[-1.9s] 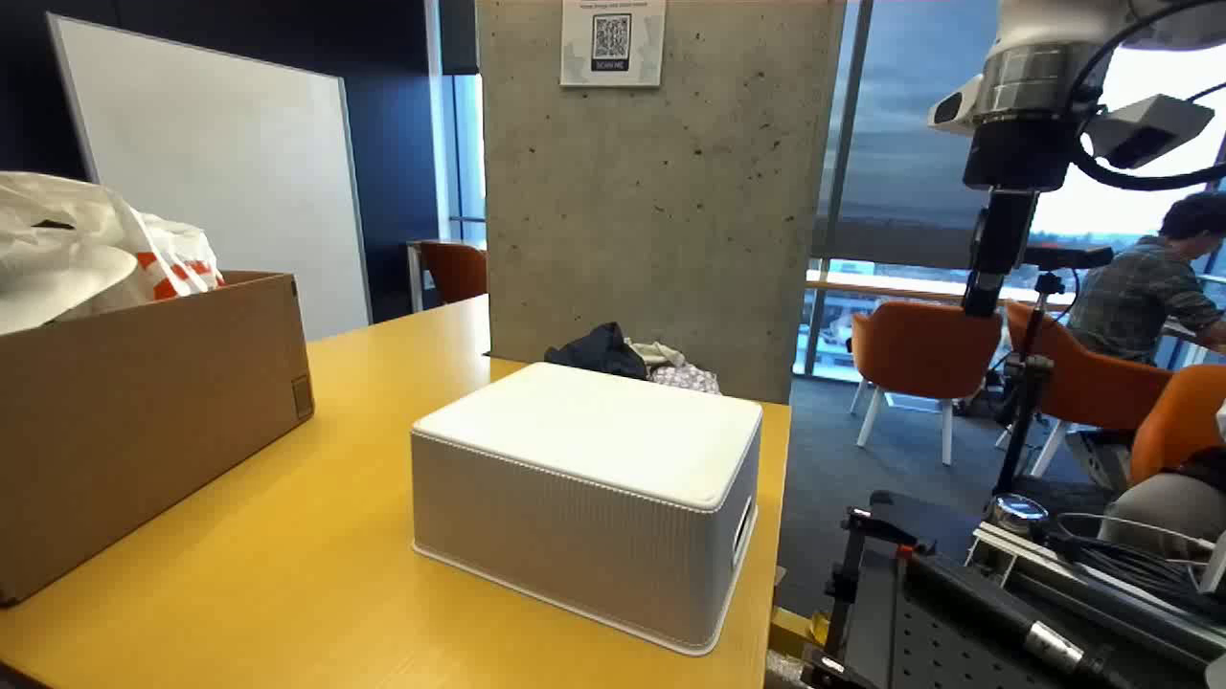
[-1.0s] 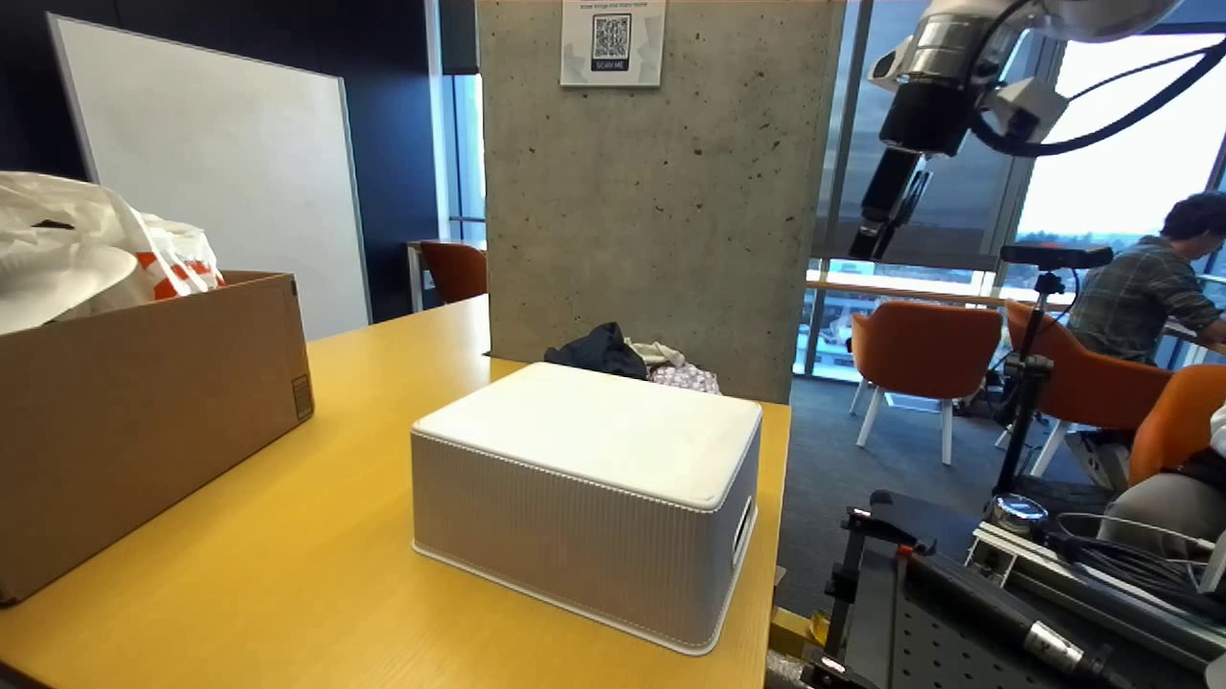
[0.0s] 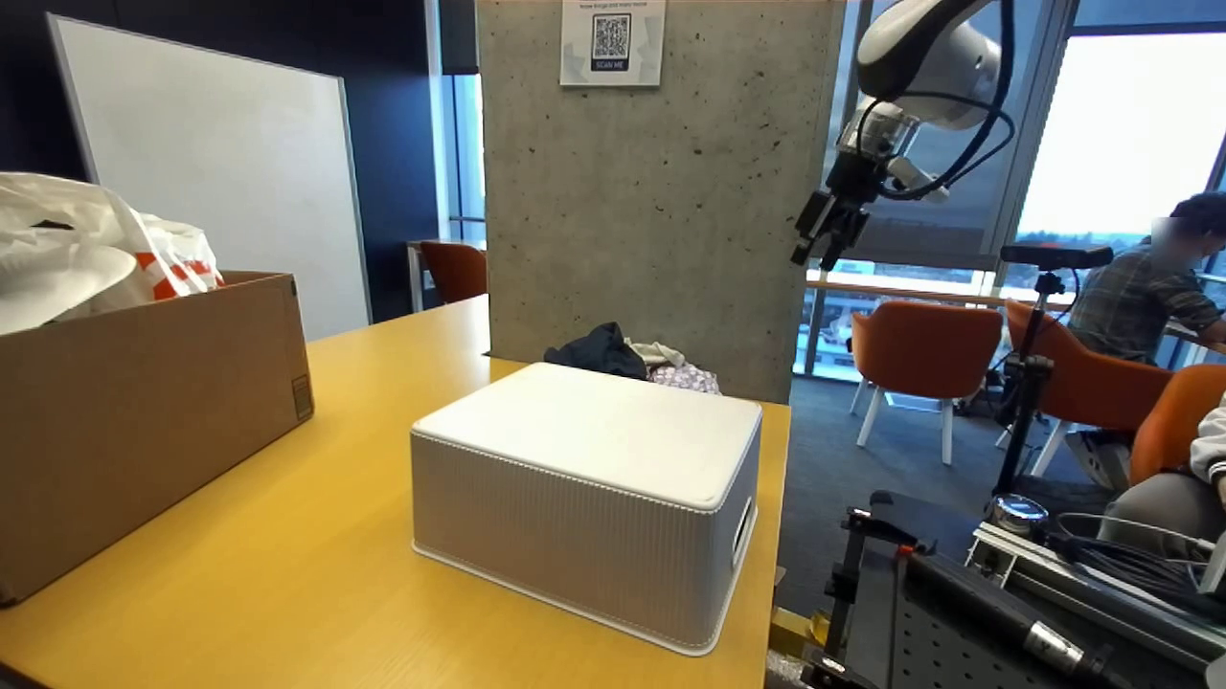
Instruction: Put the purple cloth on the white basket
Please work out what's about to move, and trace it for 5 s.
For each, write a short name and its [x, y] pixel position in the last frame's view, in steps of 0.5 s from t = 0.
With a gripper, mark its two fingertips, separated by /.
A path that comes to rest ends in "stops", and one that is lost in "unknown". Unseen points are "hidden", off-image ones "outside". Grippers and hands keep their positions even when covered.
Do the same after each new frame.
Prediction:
purple checkered cloth: [678, 387] [678, 387] [678, 387] [678, 387] [678, 387] [678, 387] [678, 387] [670, 384] [644, 366] [645, 324] [654, 305]
dark navy cloth: [598, 358] [598, 358] [598, 358] [598, 358] [598, 358] [598, 358] [598, 358] [597, 358] [581, 359] [568, 366] [565, 367]
gripper: [824, 269]/[798, 265] [772, 332]/[746, 334] [749, 356]/[726, 359] [738, 373]/[716, 381] [733, 380]/[713, 389] [708, 397]/[687, 406] [703, 408]/[694, 412] [679, 396]/[677, 397] [615, 333]/[612, 334] [632, 236]/[630, 236] [654, 207]/[652, 208]

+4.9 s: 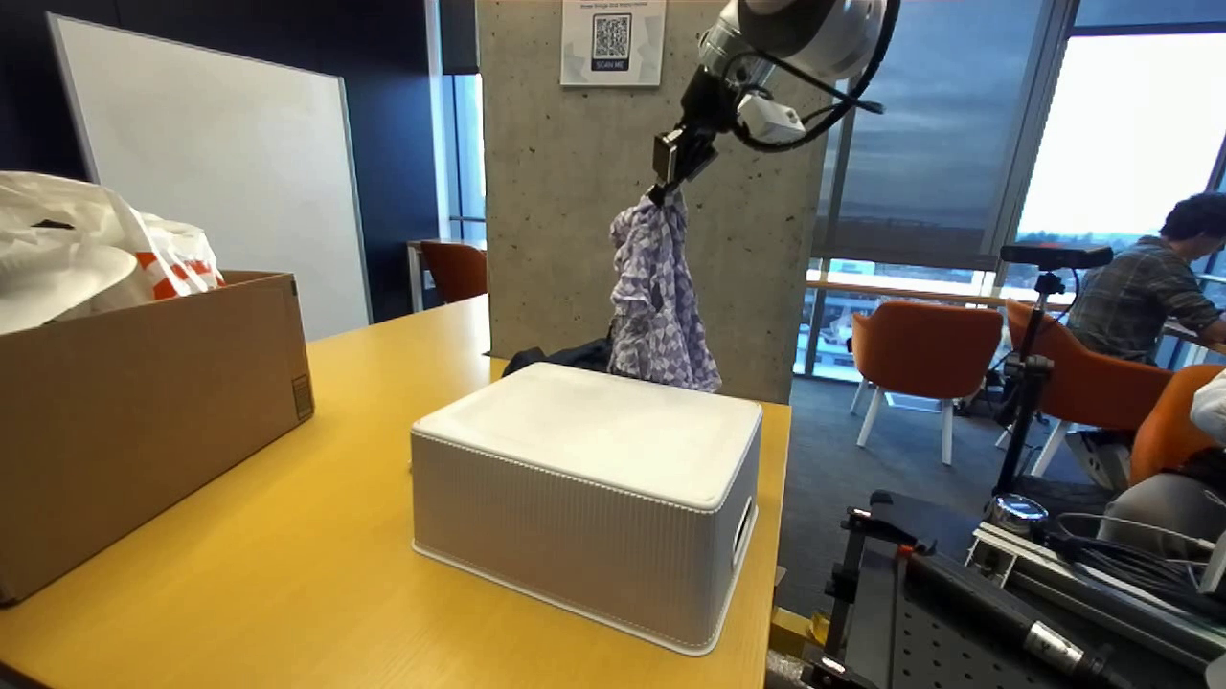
purple checkered cloth: [661, 302] [607, 319] [534, 337] [524, 372] [517, 440] stops
gripper: [657, 201]/[655, 202] [584, 242]/[581, 243] [493, 236]/[490, 237] [491, 270]/[482, 274] [574, 251]/[543, 269] [675, 231]/[646, 247] [688, 322]/[672, 342] [668, 354]/[658, 373] [638, 364]/[628, 383] [620, 375]/[615, 387] [618, 367]/[618, 368]

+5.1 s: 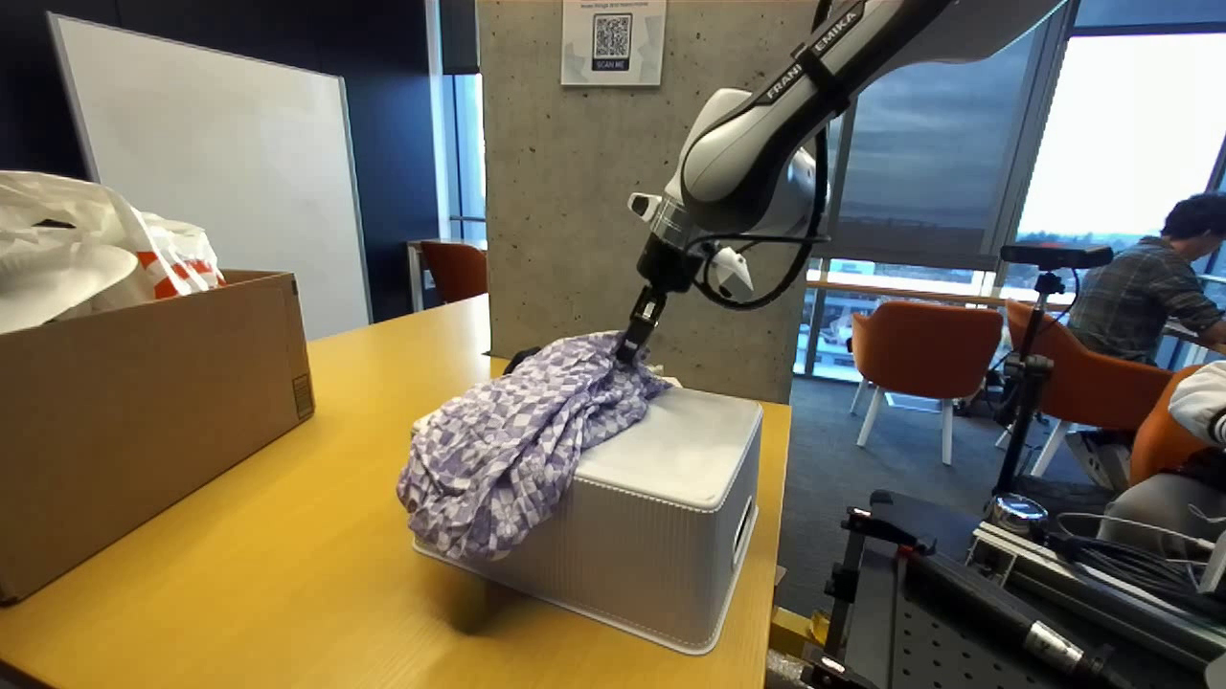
purple checkered cloth: [517, 436] [554, 401] [569, 384] [573, 368] [589, 343] [614, 346] [633, 380] [625, 458] [623, 500] stops
gripper: [624, 358]/[624, 359] [655, 284]/[655, 284] [618, 234]/[617, 235] [610, 216]/[609, 216] [656, 154]/[656, 155] [695, 201]/[695, 201] [783, 223]/[783, 223] [780, 268]/[775, 263] [731, 242]/[705, 232] [703, 299]/[683, 301] [661, 351]/[652, 364]

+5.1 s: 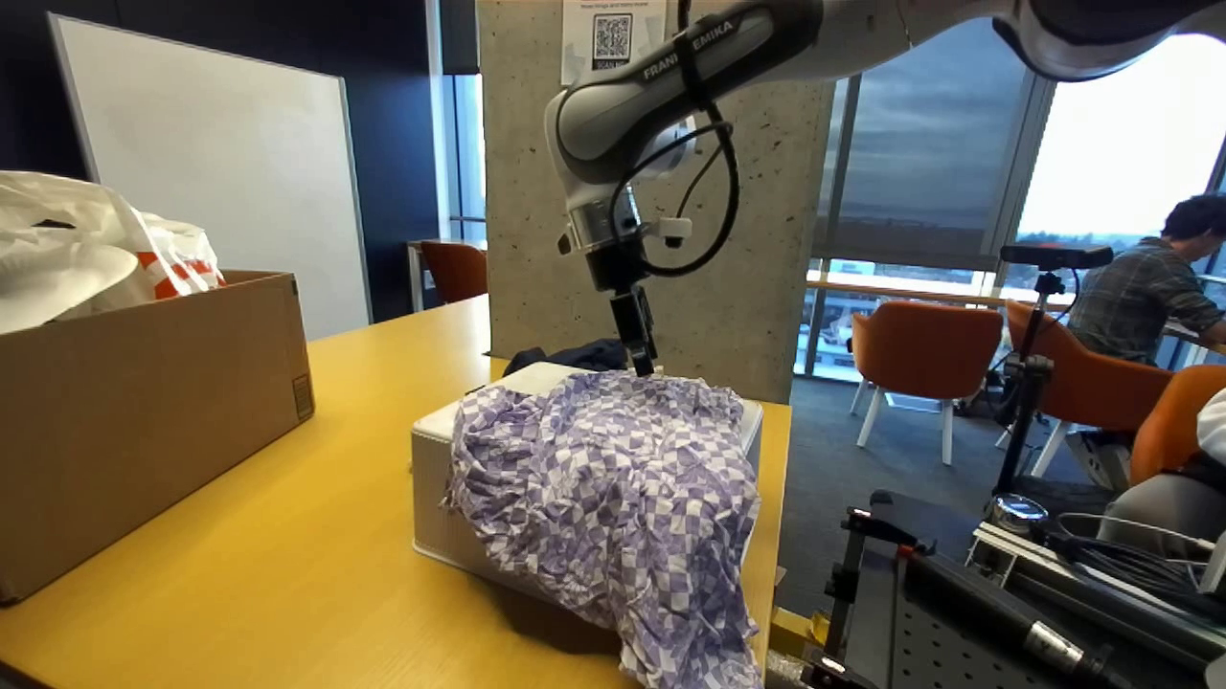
gripper: [652, 358]/[648, 373] [610, 352]/[611, 369] [609, 349]/[610, 369] [596, 332]/[614, 353] [554, 371]/[582, 399] [528, 392]/[548, 412] [540, 392]/[541, 393] [541, 385]/[549, 393] [550, 393]/[559, 402] [556, 394]/[556, 395] [556, 347]/[556, 347]

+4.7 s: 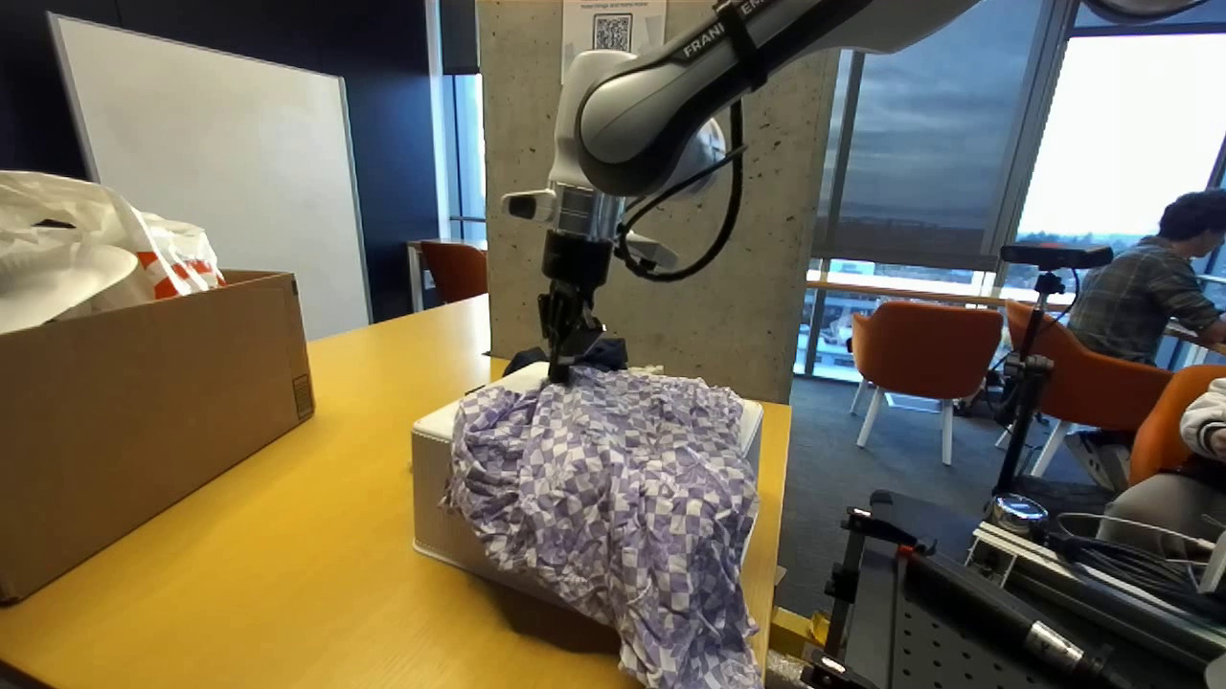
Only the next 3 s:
purple checkered cloth: [621, 496] [602, 473] [575, 449] [566, 453] [563, 463] stops
gripper: [558, 379]/[558, 379] [556, 320]/[556, 320] [560, 308]/[560, 308] [556, 329]/[556, 330] [529, 286]/[537, 303] [524, 191]/[532, 222] [565, 193]/[568, 218]

